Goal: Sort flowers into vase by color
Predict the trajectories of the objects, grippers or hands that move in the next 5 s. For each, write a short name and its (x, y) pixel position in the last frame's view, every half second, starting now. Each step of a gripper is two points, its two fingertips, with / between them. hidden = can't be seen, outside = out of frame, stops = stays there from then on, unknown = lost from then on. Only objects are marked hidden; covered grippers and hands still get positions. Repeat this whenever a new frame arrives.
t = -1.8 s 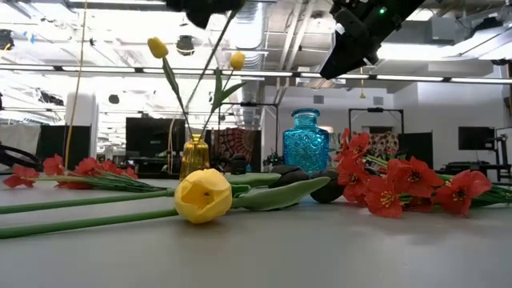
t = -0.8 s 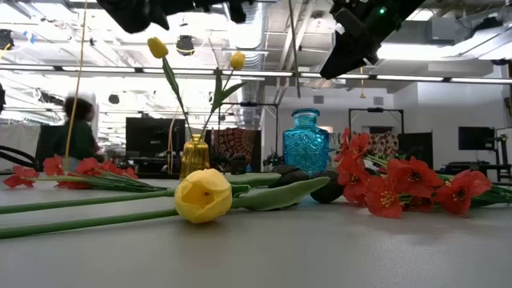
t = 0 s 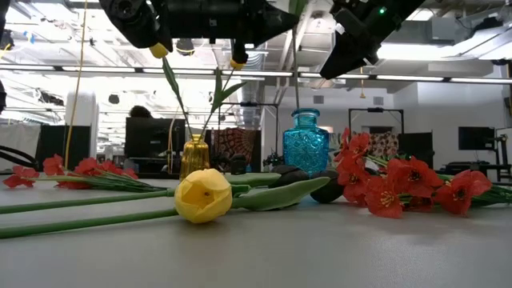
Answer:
black tulip with green stem: (294, 42) (288, 66) (286, 70) (287, 69) (288, 68) (289, 68) (289, 70) (294, 72) (291, 65) stops
red flower bunch: hidden hidden hidden hidden hidden hidden hidden hidden hidden (328, 167) (336, 144)
robot's left gripper: (297, 24)/(298, 22) (296, 49)/(302, 40) (281, 45)/(287, 39) (250, 46)/(253, 41) (251, 110)/(252, 110) (260, 159)/(264, 163) (265, 180)/(270, 184) (260, 185)/(264, 188) (260, 187)/(261, 188) (262, 186)/(262, 186) (282, 155)/(282, 155)
robot's right gripper: (322, 75)/(326, 78) (322, 75)/(326, 78) (322, 75)/(327, 78) (322, 75)/(327, 78) (322, 75)/(327, 78) (322, 75)/(327, 78) (322, 75)/(327, 78) (322, 75)/(327, 78) (322, 75)/(327, 78) (322, 75)/(327, 78) (328, 46)/(333, 51)

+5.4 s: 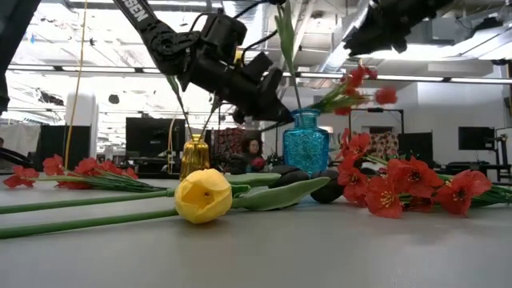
red flower bunch: (334, 100) (333, 75) (331, 54) (327, 51) (323, 47) (337, 36) (362, 27) hidden hidden hidden hidden
robot's left gripper: (294, 119)/(294, 119) (306, 91)/(306, 91) (316, 68)/(316, 68) (317, 67)/(317, 67) (317, 67)/(317, 67) (315, 70)/(322, 63) (316, 77)/(323, 70) (316, 77)/(323, 70) (295, 59)/(299, 53) (279, 34)/(281, 27) (280, 30)/(281, 22)
robot's right gripper: (344, 48)/(348, 55) (342, 67)/(347, 76) (326, 54)/(332, 64) (318, 50)/(323, 60) (319, 52)/(320, 53) (331, 39)/(332, 41) (361, 2)/(361, 4) outside outside outside outside

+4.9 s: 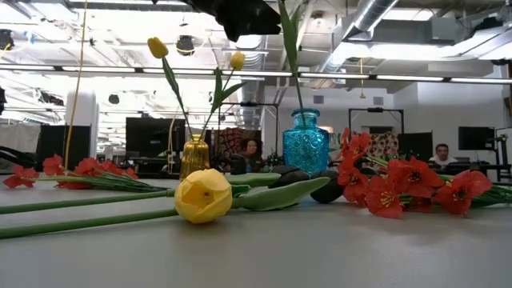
robot's left gripper: (280, 30)/(281, 22) (279, 32)/(281, 24) (279, 33)/(280, 26) (262, 17)/(264, 9) (251, 17)/(251, 8) (239, 17)/(234, 6) (221, 43)/(212, 33) (222, 51)/(213, 40) (226, 45)/(218, 34) stops
robot's right gripper: outside outside outside outside outside (492, 27)/(474, 40) (473, 61)/(459, 66) (469, 94)/(458, 99) (474, 135)/(460, 142) (470, 151)/(455, 159) (486, 177)/(466, 185)

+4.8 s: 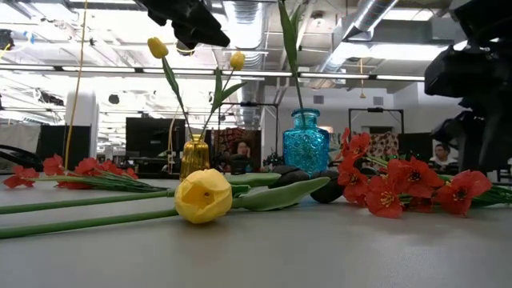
red flower bunch: (422, 181) (418, 182) (420, 182) (420, 182) (420, 182) (420, 182) (420, 182) (420, 182) (424, 184) (430, 186) (437, 186)
robot's right gripper: (484, 168)/(465, 176) (480, 183)/(461, 190) (469, 183)/(453, 190) (470, 184)/(454, 190) (469, 171)/(451, 179) (467, 160)/(448, 168) (432, 154)/(419, 162) (407, 141)/(396, 150) (434, 140)/(417, 151) (450, 189)/(431, 196) (451, 199)/(437, 203)

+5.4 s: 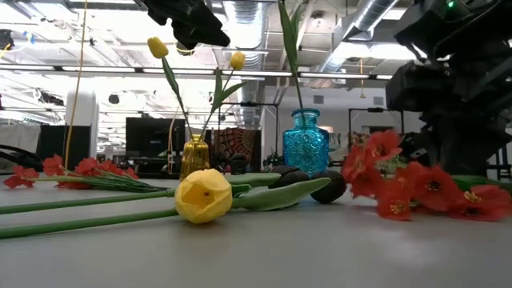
black tulip with green stem: (294, 64) (294, 64) (294, 64) (294, 64) (294, 64) (294, 64) (294, 64) (297, 64) (304, 65) (311, 66) (296, 67)
red flower bunch: (436, 183) (419, 111) (408, 57) (418, 22) (454, 18) (469, 16) (471, 18) (467, 18) (454, 16) (442, 14) (429, 15)
robot's left gripper: (228, 43)/(221, 31) (223, 24)/(216, 10) (223, 24)/(215, 9) (222, 24)/(215, 9) (222, 24)/(216, 9) (223, 24)/(216, 8) (228, 17)/outside outside outside outside outside
robot's right gripper: (442, 194)/(442, 194) (414, 126)/(414, 127) (394, 58)/(394, 59) (387, 11)/(387, 12) outside outside outside outside outside outside outside

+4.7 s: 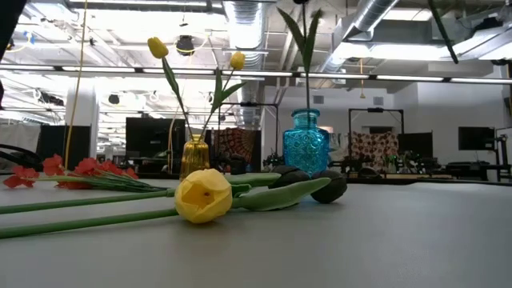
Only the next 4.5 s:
black tulip with green stem: (306, 66) (289, 67) stops
red flower bunch: (437, 14) (423, 16) (422, 16) (439, 14) hidden hidden hidden hidden hidden hidden
robot's left gripper: outside outside outside outside outside outside outside outside outside (509, 27)/outside
robot's right gripper: outside outside outside outside outside (362, 12)/(363, 20) (358, 43)/(360, 48) (358, 47)/(360, 52) stops

